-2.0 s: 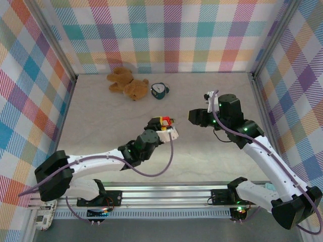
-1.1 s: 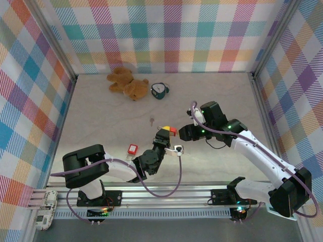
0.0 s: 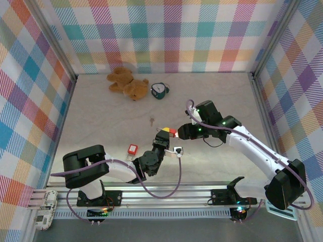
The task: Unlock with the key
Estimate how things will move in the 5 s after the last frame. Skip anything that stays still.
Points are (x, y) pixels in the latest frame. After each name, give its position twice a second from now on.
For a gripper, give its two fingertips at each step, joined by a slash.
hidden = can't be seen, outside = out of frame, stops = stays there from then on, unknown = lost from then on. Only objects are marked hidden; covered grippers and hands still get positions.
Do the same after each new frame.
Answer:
red padlock with long shackle: (169, 132) (170, 132) (174, 131) (177, 130) (179, 128) (179, 127) (180, 126) (185, 125) (185, 128) (185, 131) (185, 132)
robot's left gripper: (168, 129)/(168, 133) (169, 130)/(169, 133) (172, 129)/(172, 132) (177, 126)/(177, 129) (178, 124)/(178, 127) (178, 123)/(178, 127) (173, 122)/(176, 131) (157, 114)/(166, 128) (171, 129)/(173, 141) (172, 129)/(174, 138) (174, 133)/(174, 133)
robot's right gripper: (179, 134)/(186, 132) (180, 132)/(187, 131) (183, 125)/(191, 128) (180, 124)/(183, 131) (181, 124)/(182, 129) (181, 124)/(182, 128) (183, 124)/(184, 128) (189, 122)/(191, 126) (189, 126)/(191, 129) (188, 129)/(191, 131) (188, 130)/(191, 132)

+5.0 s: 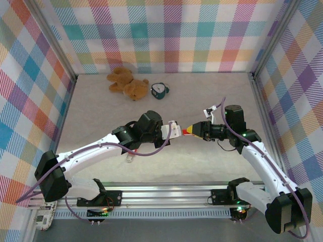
red padlock with long shackle: (185, 132) (185, 131) (185, 130) (186, 130) (186, 130) (185, 127) (185, 125) (189, 128) (192, 129) (191, 125) (188, 122)
robot's left gripper: (174, 133)/(174, 133) (170, 131)/(170, 132) (161, 123)/(165, 137) (181, 124)/(183, 138) (185, 127)/(186, 135) (182, 128)/(183, 132) (183, 122)/(184, 125) (188, 125)/(188, 128) (190, 125)/(190, 127) (187, 126)/(190, 139) (165, 120)/(172, 137)
robot's right gripper: (188, 130)/(191, 132) (188, 129)/(191, 131) (190, 128)/(192, 130) (189, 130)/(191, 131) (189, 129)/(191, 131) (189, 125)/(195, 129) (193, 125)/(198, 134) (194, 123)/(197, 132) (195, 127)/(195, 129) (195, 123)/(195, 124) (192, 117)/(194, 117)

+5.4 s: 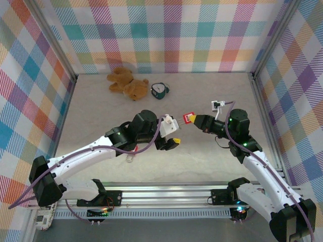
robot's left gripper: (174, 126)/(179, 139) (177, 132)/(180, 138) (170, 122)/(177, 137) (185, 115)/(192, 132) (186, 117)/(190, 126) (185, 120)/(189, 128) (178, 125)/(182, 133) (178, 125)/(182, 133) (179, 126)/(182, 134) (180, 129)/(183, 137) (181, 130)/(184, 138)
robot's right gripper: (191, 118)/(192, 118) (191, 118)/(192, 118) (191, 118)/(192, 119) (190, 120)/(191, 120) (189, 122)/(191, 122) (189, 124)/(193, 124) (194, 122)/(201, 124) (190, 122)/(195, 124) (186, 124)/(192, 126) (183, 128)/(185, 129) (183, 131)/(184, 132)

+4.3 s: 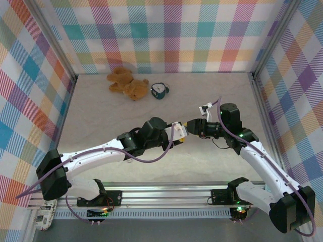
red padlock with long shackle: hidden hidden hidden (180, 137) (177, 134) (177, 131) (178, 132) (181, 136) (182, 145) stops
robot's left gripper: (180, 128)/(182, 136) (181, 129)/(184, 137) (180, 127)/(184, 140) (158, 123)/(167, 138) (149, 126)/(161, 138) (149, 126)/(161, 137) (151, 127)/(163, 138) (155, 128)/(166, 139) (156, 132)/(167, 142) (157, 133)/(167, 144) (158, 135)/(168, 146)
robot's right gripper: (183, 127)/(186, 129) (182, 130)/(185, 131) (183, 131)/(185, 132) (184, 132)/(185, 134) (180, 130)/(182, 132) (179, 127)/(181, 129) (180, 127)/(182, 129) (184, 128)/(186, 130) (185, 143)/(187, 146) stops

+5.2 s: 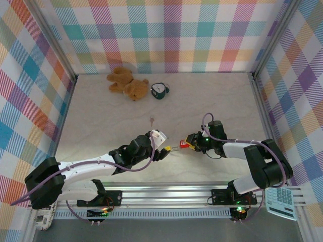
red padlock with long shackle: (182, 145) (182, 148) (182, 149) (182, 149) (185, 143) (188, 137) stops
small brass key: hidden (192, 147) hidden hidden hidden (197, 141) (197, 141) (197, 141) hidden hidden hidden
robot's left gripper: (158, 135)/(168, 146) (157, 132)/(167, 143) (136, 124)/(151, 129) (111, 130)/(128, 128) (109, 133)/(126, 131) (106, 135)/(125, 130) (106, 135)/(124, 130) (107, 140)/(125, 136) (106, 143)/(125, 139) stops
robot's right gripper: (185, 141)/(187, 143) (189, 140)/(196, 147) (185, 147)/(195, 148) (182, 144)/(191, 143) (188, 136)/(195, 135) (186, 127)/(196, 126) (179, 120)/(191, 120) (161, 118)/(171, 117) (148, 117)/(158, 115) (152, 120)/(157, 119) (157, 125)/(162, 124)

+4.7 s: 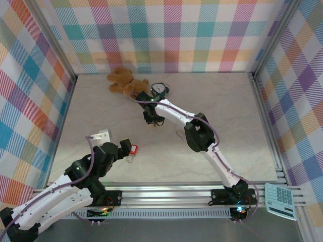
small brass key: (154, 123) hidden hidden (160, 123) (163, 123) (170, 125) (170, 125) (168, 125) (168, 125) (168, 125) (167, 122)
robot's left gripper: (108, 144)/(126, 140) (108, 144)/(126, 140) (107, 144)/(126, 141) (106, 143)/(125, 140) (109, 143)/(127, 140) (111, 142)/(129, 139) (113, 142)/(131, 139) (113, 141)/(131, 139) (117, 143)/(134, 141) (119, 144)/(136, 142) (122, 143)/(138, 141)
robot's right gripper: (153, 121)/(158, 120) (160, 128)/(164, 127) (153, 119)/(160, 117) (153, 120)/(160, 117) (162, 118)/(166, 118) (169, 122)/(176, 121) (163, 127)/(172, 127) (159, 122)/(166, 123) (171, 113)/(176, 113) (170, 119)/(176, 119) (169, 121)/(172, 122)

